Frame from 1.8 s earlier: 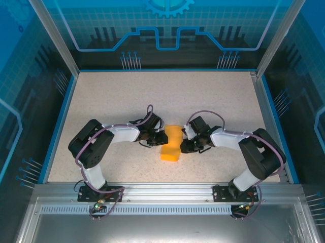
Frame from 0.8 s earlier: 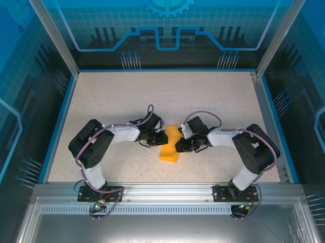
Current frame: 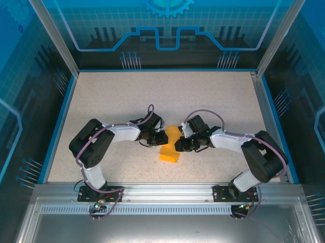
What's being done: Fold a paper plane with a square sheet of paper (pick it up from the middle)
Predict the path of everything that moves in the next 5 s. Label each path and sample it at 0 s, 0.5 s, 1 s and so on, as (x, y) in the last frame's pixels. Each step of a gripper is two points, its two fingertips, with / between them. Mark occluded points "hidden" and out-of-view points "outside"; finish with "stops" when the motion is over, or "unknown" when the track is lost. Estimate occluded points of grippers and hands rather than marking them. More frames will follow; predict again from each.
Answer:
robot's left gripper: (164, 144)/(166, 143) (164, 144)/(166, 143) (164, 144)/(166, 143) (164, 143)/(166, 143) (164, 144)/(166, 143) (164, 144)/(166, 143) (163, 144)/(165, 144) (162, 137)/(168, 136) (156, 131)/(164, 129) (159, 131)/(167, 129) (160, 131)/(168, 129)
robot's right gripper: (175, 149)/(176, 149) (172, 154)/(173, 154) (179, 161)/(180, 161) (172, 155)/(173, 155) (172, 161)/(173, 161) (179, 167)/(180, 166) (182, 149)/(183, 149) (178, 139)/(180, 139) stops

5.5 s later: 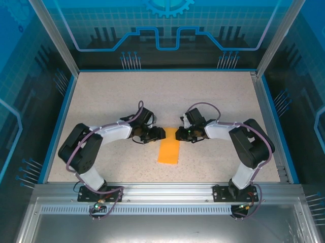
robot's left gripper: (155, 140)/(164, 138) (153, 154)/(162, 151) (154, 162)/(164, 159) (155, 163)/(164, 160) (155, 164)/(164, 161) (157, 156)/(165, 154) (160, 152)/(165, 151) stops
robot's right gripper: (177, 137)/(178, 138) (174, 136)/(177, 136) (177, 151)/(179, 151) (178, 153)/(180, 153) (178, 153)/(180, 153) (178, 146)/(183, 147) (178, 143)/(184, 145) (176, 144)/(183, 147) (174, 142)/(181, 145) (173, 141)/(177, 143) (172, 142)/(174, 143)

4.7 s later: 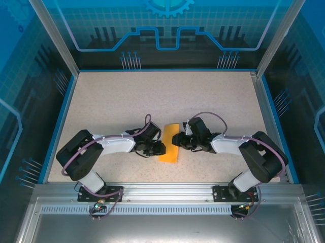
orange paper sheet: (170, 143) (168, 143) (165, 136) (163, 126) (162, 124) (163, 124) (164, 123) (165, 123) stops
robot's left gripper: (160, 153)/(164, 152) (159, 151)/(163, 151) (149, 141)/(158, 138) (149, 137)/(157, 133) (151, 136)/(158, 132) (151, 136)/(158, 131) (153, 133)/(159, 128) (153, 133)/(158, 129) (154, 131)/(157, 128) (154, 132)/(156, 131) (153, 134)/(154, 133)
robot's right gripper: (172, 142)/(175, 143) (173, 142)/(174, 143) (170, 135)/(170, 135) (169, 125)/(169, 125) (168, 122)/(168, 122) (169, 123)/(169, 123) (170, 123)/(170, 123) (172, 123)/(172, 123) stops

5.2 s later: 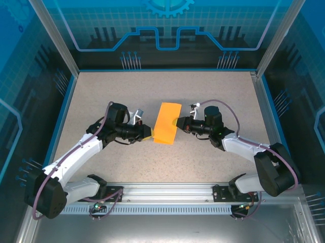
orange paper sheet: (168, 123) (165, 126) (162, 133) (163, 139) (167, 142) (170, 144) stops
robot's left gripper: (153, 135)/(154, 134) (153, 138)/(153, 137) (152, 141)/(152, 141) (153, 146)/(153, 146) (155, 151)/(155, 151) (157, 151)/(157, 151) (160, 152)/(160, 152) (164, 152)/(164, 152) (170, 151)/(171, 151) (174, 149)/(174, 149) (175, 147)/(175, 147)
robot's right gripper: (174, 123)/(174, 123) (172, 124)/(172, 124) (168, 133)/(168, 133) (167, 139)/(168, 139) (168, 140)/(172, 140) (174, 138)/(181, 138) (177, 139)/(184, 139) (180, 142)/(182, 142) (179, 142)/(181, 142) stops

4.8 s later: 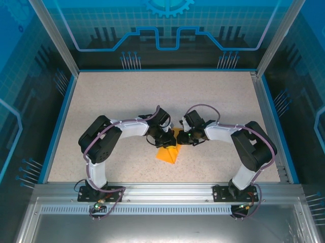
robot's right gripper: (178, 142)/(180, 142) (178, 142)/(179, 142) (178, 142)/(179, 142) (178, 142)/(179, 142) (178, 142)/(179, 142) (180, 142)/(181, 142) (182, 140)/(183, 140) (185, 145)/(186, 145) (181, 148)/(181, 148) stops

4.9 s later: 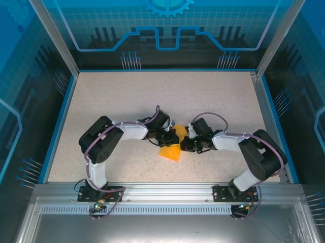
robot's right gripper: (181, 148)/(181, 148) (181, 148)/(181, 148) (181, 148)/(181, 148) (182, 148)/(182, 148) (178, 146)/(179, 146) (177, 155)/(177, 155) (177, 155)/(178, 155) (178, 156)/(178, 156) stops

